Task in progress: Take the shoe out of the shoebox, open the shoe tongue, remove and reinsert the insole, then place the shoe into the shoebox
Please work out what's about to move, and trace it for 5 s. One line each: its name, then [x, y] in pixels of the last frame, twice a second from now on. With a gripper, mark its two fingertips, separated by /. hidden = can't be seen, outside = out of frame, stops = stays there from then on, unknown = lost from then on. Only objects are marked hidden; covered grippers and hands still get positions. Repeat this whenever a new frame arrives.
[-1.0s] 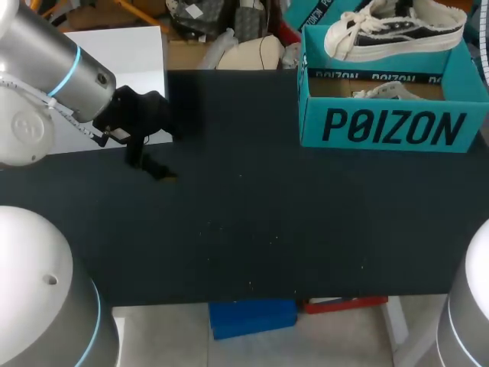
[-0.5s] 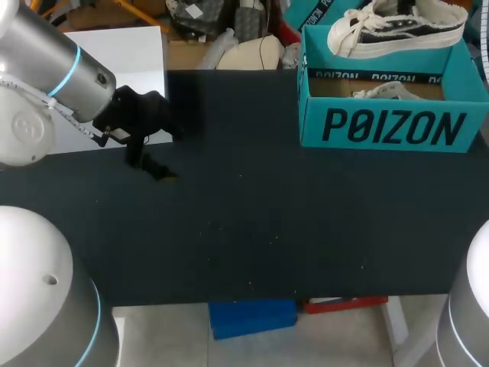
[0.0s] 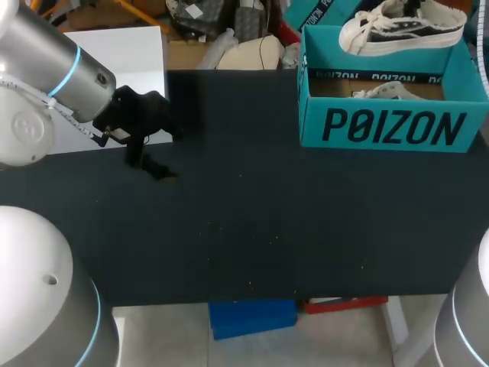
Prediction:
black and white canvas sneaker: [402, 27] [390, 41] [382, 55] [380, 67] [377, 78] stops
robot's right gripper: [406, 17]/[406, 16] [394, 32]/[394, 31] [384, 53]/[384, 53] [379, 72]/[379, 71] stops

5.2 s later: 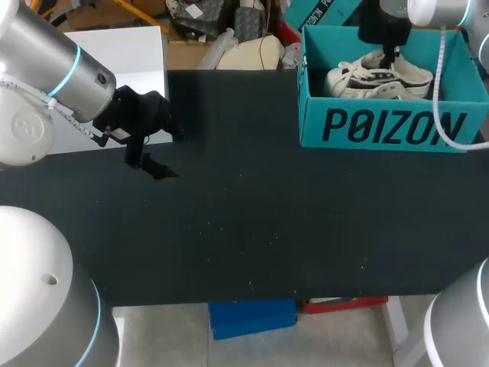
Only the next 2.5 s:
robot's right gripper: [381, 74]/[381, 73] [381, 72]/[381, 69] [384, 54]/[385, 46] [369, 37]/[371, 28] [344, 43]/[350, 27] [312, 90]/[329, 67]

